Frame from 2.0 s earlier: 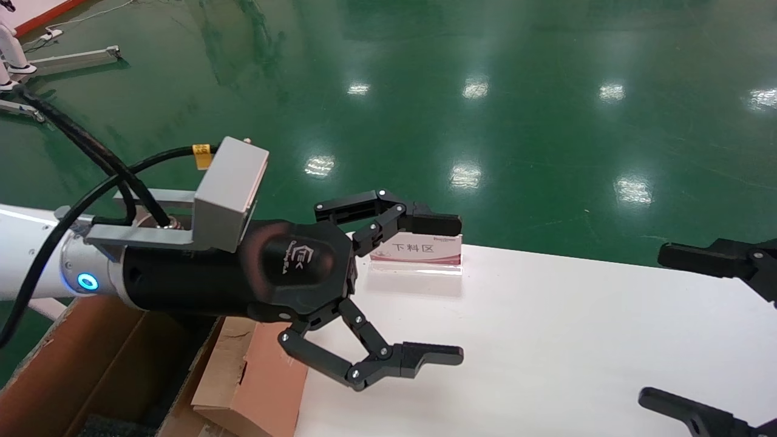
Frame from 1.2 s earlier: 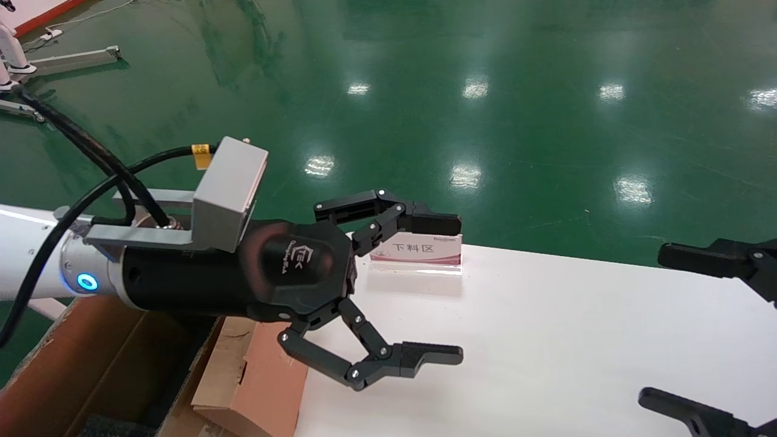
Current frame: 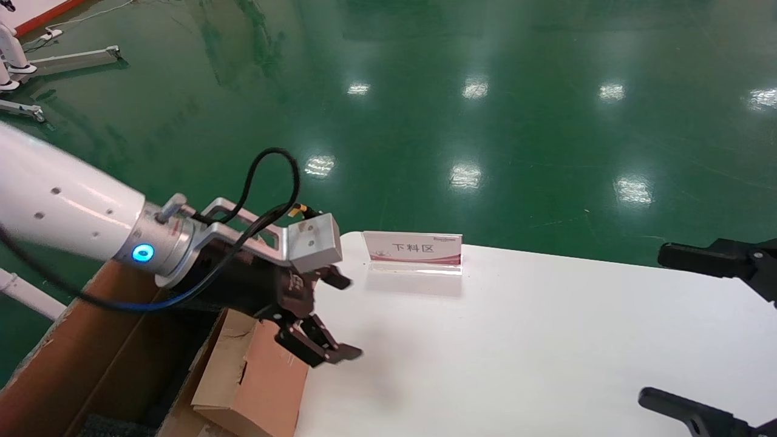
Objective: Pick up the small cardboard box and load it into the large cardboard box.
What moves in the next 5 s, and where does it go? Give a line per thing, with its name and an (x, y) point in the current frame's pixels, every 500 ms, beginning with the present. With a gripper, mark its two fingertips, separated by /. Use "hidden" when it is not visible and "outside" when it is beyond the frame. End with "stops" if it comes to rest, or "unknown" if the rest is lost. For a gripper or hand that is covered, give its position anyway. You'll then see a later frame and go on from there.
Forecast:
small cardboard box: (251, 364) (251, 364) (251, 364) (251, 364) (251, 364) (251, 364) (251, 364) (251, 364) (251, 364) (247, 360) (288, 257)
robot's left gripper: (370, 365)/(371, 303) (332, 323)/(316, 276) (296, 303)/(264, 264) (268, 328)/(228, 294) (268, 354)/(225, 326) (270, 367)/(226, 342) (271, 369)/(227, 345) (271, 369)/(227, 345) (268, 369)/(231, 349) (268, 361)/(243, 347) (292, 286)/(278, 277)
robot's right gripper: (742, 413)/(753, 279) (742, 413)/(753, 279) (742, 413)/(753, 279) (742, 413)/(753, 279) (742, 413)/(753, 279) (742, 413)/(753, 279) (742, 413)/(753, 279) (742, 412)/(753, 279) (742, 412)/(753, 279) (739, 408)/(750, 281) (724, 385)/(734, 291)

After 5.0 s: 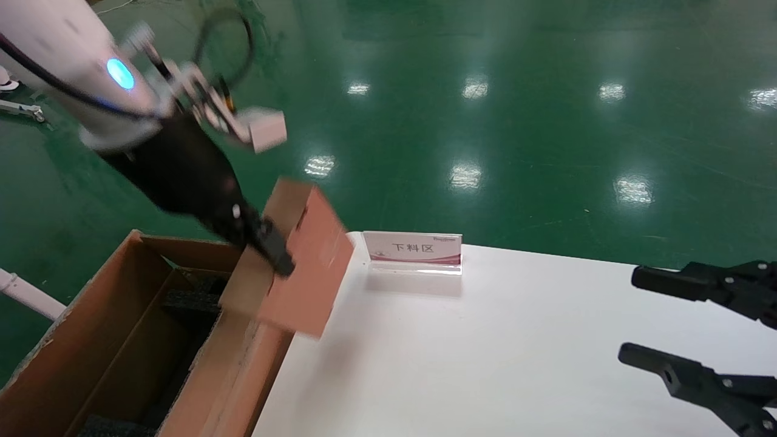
small cardboard box: (288, 257) (260, 128) (180, 93) (108, 152) (61, 243) (65, 307) (92, 335) (107, 337) (98, 331) (82, 329) (69, 323)
robot's left gripper: (292, 286)/(278, 277) (280, 155)/(266, 147) (190, 97)/(175, 87) (89, 176)/(73, 163) (39, 261)/(24, 250) (52, 311)/(39, 302) (94, 340)/(83, 333) (115, 339)/(104, 334) (108, 332)/(98, 326) (93, 333)/(81, 327) (82, 328)/(70, 322)
robot's right gripper: (724, 385)/(734, 291) (712, 354)/(718, 310) (710, 335)/(712, 326) (710, 333)/(711, 327) (710, 339)/(713, 322) (716, 366)/(723, 302) (733, 400)/(744, 284) (741, 411)/(752, 280) stops

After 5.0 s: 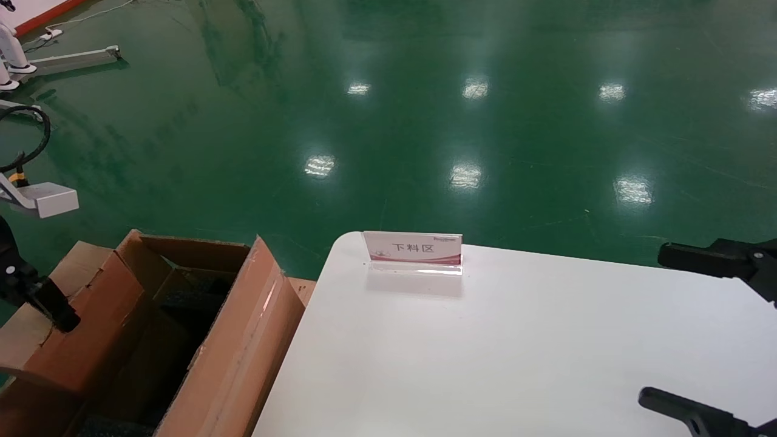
small cardboard box: (69, 323) (70, 324) (75, 329) (82, 331) (80, 324) (80, 322) (104, 335) (127, 348) (149, 360) (163, 368) (163, 368)
large open cardboard box: (157, 354) (152, 353) (141, 351) (138, 350) (134, 348) (134, 348) (153, 353) stops
robot's left gripper: (82, 328)/(70, 322) (80, 326)/(68, 320) (85, 328)/(73, 322) (91, 328)/(79, 322) (92, 318)/(80, 313) (91, 315)/(79, 309) (92, 314)/(76, 307) (100, 314)/(71, 302) (149, 285)/(115, 266) (230, 249)/(210, 223) (265, 254)/(251, 225)

